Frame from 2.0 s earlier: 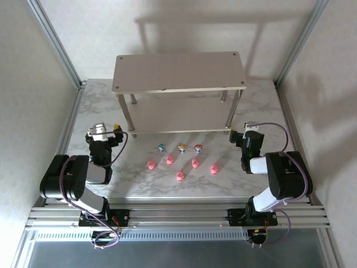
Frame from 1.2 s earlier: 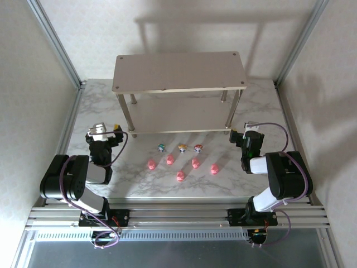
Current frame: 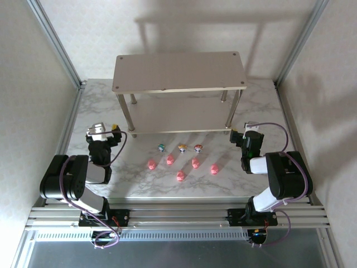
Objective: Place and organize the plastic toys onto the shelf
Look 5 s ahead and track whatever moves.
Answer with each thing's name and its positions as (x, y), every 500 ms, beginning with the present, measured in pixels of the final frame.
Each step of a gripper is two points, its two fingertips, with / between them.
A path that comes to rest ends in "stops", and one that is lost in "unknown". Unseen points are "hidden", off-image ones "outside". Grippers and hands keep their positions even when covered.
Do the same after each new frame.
robot's left gripper: (96, 129)/(113, 125) (100, 117)/(109, 115) (111, 127)/(121, 124) (113, 129)/(123, 127) (115, 132)/(125, 129) (116, 131)/(127, 129) (118, 130)/(128, 128) (120, 122)/(130, 120) (120, 122)/(130, 119) (119, 122)/(130, 120) (117, 122)/(127, 120)
robot's right gripper: (237, 130)/(255, 133) (240, 129)/(255, 131) (228, 123)/(244, 125) (203, 149)/(221, 150) (196, 149)/(213, 149) (193, 150)/(210, 150) (193, 149)/(210, 149) (199, 141)/(216, 142) (195, 146)/(212, 147) (194, 149)/(208, 150) (193, 147)/(206, 148)

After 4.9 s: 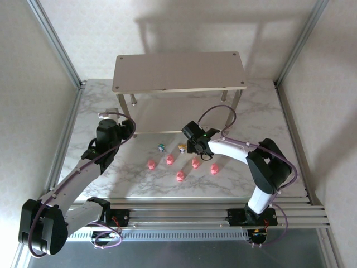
robot's right gripper: (193, 148)/(207, 149) (193, 146)/(205, 147) (193, 147)/(203, 147) (194, 146)/(201, 146) (195, 146)/(200, 146) (198, 140)/(203, 140) (199, 128)/(204, 128) (202, 123)/(207, 124) (201, 121)/(207, 121) stops

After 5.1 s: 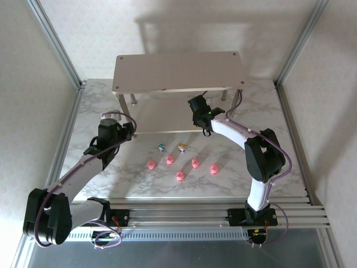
robot's right gripper: (201, 119)/(207, 119) (201, 118)/(207, 119) (200, 118)/(208, 119) (199, 118)/(208, 119) (199, 117)/(209, 118) (197, 115)/(208, 115) (197, 113)/(205, 113) (199, 116)/(203, 116) (201, 123)/(205, 123) (208, 135)/(211, 136) (208, 152)/(211, 153)

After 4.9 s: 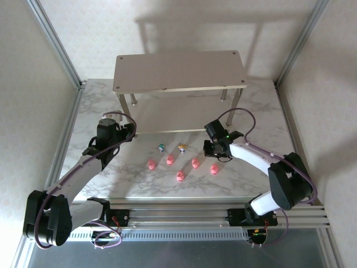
robot's right gripper: (208, 152)/(211, 152) (205, 150)/(209, 151) (206, 146)/(217, 146) (204, 146)/(213, 145) (204, 150)/(212, 149) (205, 150)/(210, 149) (203, 152)/(211, 151) (204, 151)/(208, 151) (208, 141)/(211, 141) (207, 123)/(211, 123) (202, 121)/(206, 121)

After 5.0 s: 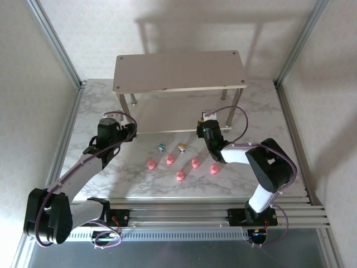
robot's right gripper: (202, 121)/(206, 121) (201, 120)/(205, 120) (201, 120)/(205, 120) (199, 122)/(207, 121) (198, 122)/(210, 122) (195, 105)/(212, 104) (203, 121)/(213, 122) (202, 123)/(211, 126) (200, 119)/(209, 123) (197, 116)/(205, 119) (200, 116)/(203, 118)

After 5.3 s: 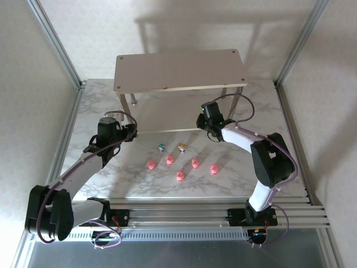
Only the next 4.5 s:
red-haired figurine: hidden hidden (194, 135) (191, 139) (188, 141) (186, 142) (183, 140) (182, 139) stops
robot's left gripper: (124, 127)/(133, 126) (144, 125)/(152, 125) (164, 132)/(170, 138) (169, 133)/(173, 138) (176, 136)/(178, 140) (178, 138)/(180, 142) stops
robot's right gripper: (201, 120)/(204, 121) (200, 123)/(203, 123) (193, 137)/(194, 137) (190, 140)/(192, 140) (188, 146)/(189, 144) (184, 146)/(186, 143) (181, 144)/(183, 141) (180, 143)/(182, 140) stops

